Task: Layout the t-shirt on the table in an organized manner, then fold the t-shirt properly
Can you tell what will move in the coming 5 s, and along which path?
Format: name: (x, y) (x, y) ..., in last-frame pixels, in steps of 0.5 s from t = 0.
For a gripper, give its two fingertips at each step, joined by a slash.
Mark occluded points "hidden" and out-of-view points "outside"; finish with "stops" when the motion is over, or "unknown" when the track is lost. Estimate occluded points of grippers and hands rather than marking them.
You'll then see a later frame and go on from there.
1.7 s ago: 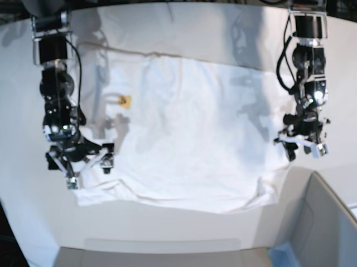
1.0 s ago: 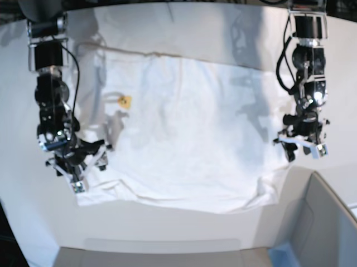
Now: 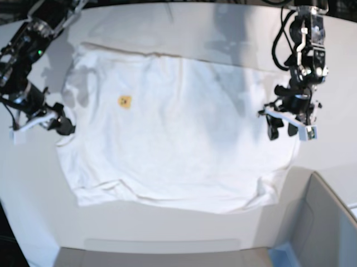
white printed t-shirt: (180, 132) (180, 132) (180, 132) (180, 132) (180, 132) (180, 132) (180, 133) (180, 135) (182, 170) (193, 193) (210, 174)
robot's left gripper: (278, 135)/(261, 136) (275, 128)/(258, 130) (274, 124)/(258, 125) (275, 122)/(258, 123) (313, 100)/(301, 108) (308, 84)/(297, 92) (289, 92)/(280, 97) (283, 99)/(282, 99) (318, 169)/(317, 170) outside outside
robot's right gripper: (68, 132)/(60, 126) (77, 68)/(71, 62) (75, 52)/(68, 46) (97, 55)/(90, 49) (97, 57)/(90, 50) (97, 58)/(90, 52) (96, 61)/(89, 55) (86, 75)/(86, 74) (53, 162)/(52, 162) (4, 249)/(3, 249) outside

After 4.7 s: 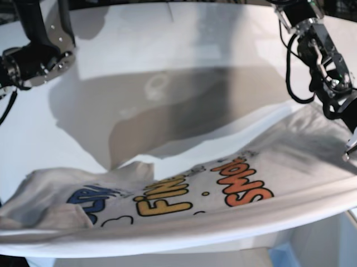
white printed t-shirt: (198, 199) (218, 157) (238, 114) (249, 96) stops
robot's left gripper: outside outside (355, 212)/(354, 213) (329, 201)/(328, 202) (327, 191)/(326, 192) (324, 184)/(323, 185) (324, 180)/(323, 181) (322, 177)/(321, 178) (323, 177)/(322, 178) (323, 177)/(321, 178) (322, 174)/(321, 175)
robot's right gripper: outside outside (3, 235)/(3, 235) (100, 216)/(99, 216) (209, 136)/(205, 136) (214, 102)/(211, 102) (161, 124)/(158, 123) (196, 111)/(188, 112) (192, 106)/(181, 105) (176, 98)/(166, 96) (180, 101)/(179, 101)

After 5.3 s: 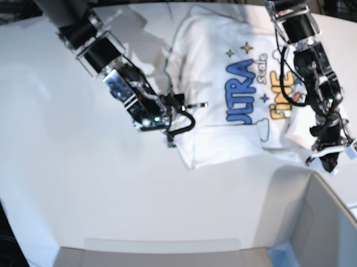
white printed t-shirt: (249, 95) (214, 111) (179, 126) (168, 148) (166, 158) (166, 158) (166, 158) (166, 158) (168, 159) (172, 162) (175, 165)
robot's left gripper: (323, 174)/(321, 175) (317, 169)/(316, 170) (294, 180)/(293, 181) (286, 212)/(283, 215) (279, 204)/(268, 210) (291, 182)/(279, 187) (287, 166)/(275, 169) (287, 165)/(274, 168) (287, 161)/(274, 165) (285, 160)/(273, 163) (284, 155)/(272, 159)
robot's right gripper: (174, 106)/(173, 106) (110, 130)/(109, 130) (63, 157)/(63, 157) (50, 184)/(47, 183) (55, 193)/(43, 188) (70, 168)/(58, 161) (81, 106)/(73, 96) (85, 116)/(79, 106) (87, 115)/(86, 115) (83, 171)/(83, 171) (84, 186)/(73, 180)

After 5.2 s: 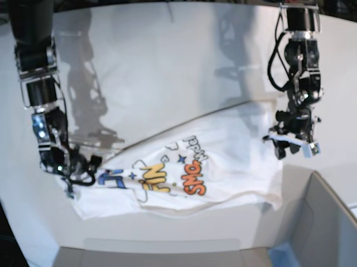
robot's right gripper: (94, 173)/(82, 169) (102, 137)/(89, 134) (89, 163)/(75, 161) (91, 157)/(78, 156) (87, 156)/(87, 156) (84, 162)/(83, 162) (61, 146)/(56, 139) (54, 148)/(51, 141) (56, 151)/(54, 145) (58, 149)/(58, 149) (77, 153)/(77, 152)

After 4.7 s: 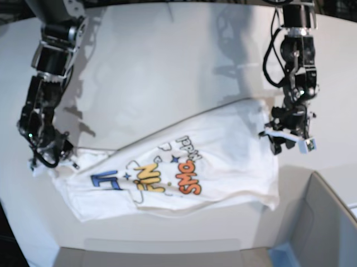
white printed t-shirt: (171, 166) (171, 166) (170, 165) (169, 165) (169, 165) (168, 164) (167, 164) (162, 160) (159, 154) (160, 148) (159, 152)
robot's left gripper: (277, 150)/(265, 154) (277, 150)/(265, 154) (276, 144)/(263, 148) (271, 128)/(259, 131) (271, 105)/(259, 109) (259, 106)/(249, 111) (246, 108)/(236, 112) (261, 130)/(261, 130) (264, 106)/(264, 106) (271, 95)/(271, 96) (267, 116)/(267, 117)
robot's right gripper: (65, 154)/(65, 154) (80, 144)/(79, 143) (52, 143)/(52, 143) (39, 149)/(39, 149) (46, 146)/(45, 145) (44, 146)/(44, 146) (44, 146)/(44, 146) (18, 142)/(18, 142) (8, 112)/(8, 112) (25, 112)/(24, 112) (27, 120)/(26, 119)

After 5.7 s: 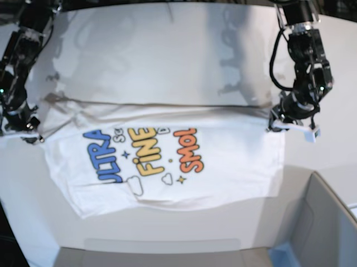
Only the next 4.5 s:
white printed t-shirt: (160, 156) (161, 157) (162, 158) (163, 159) stops
robot's left gripper: (267, 129)/(267, 130) (267, 134)/(266, 135) (267, 139)/(267, 140) (268, 139)/(267, 139) (266, 139)/(266, 139) (271, 145)/(265, 150) (282, 150)/(277, 155) (259, 119)/(251, 124) (261, 121)/(253, 126) (270, 116)/(262, 121)
robot's right gripper: (31, 140)/(31, 139) (41, 152)/(41, 152) (47, 158)/(47, 158) (49, 165)/(49, 165) (45, 175)/(45, 174) (51, 174)/(43, 170) (52, 183)/(43, 179) (75, 164)/(66, 160) (80, 158)/(71, 154) (80, 159)/(71, 155)

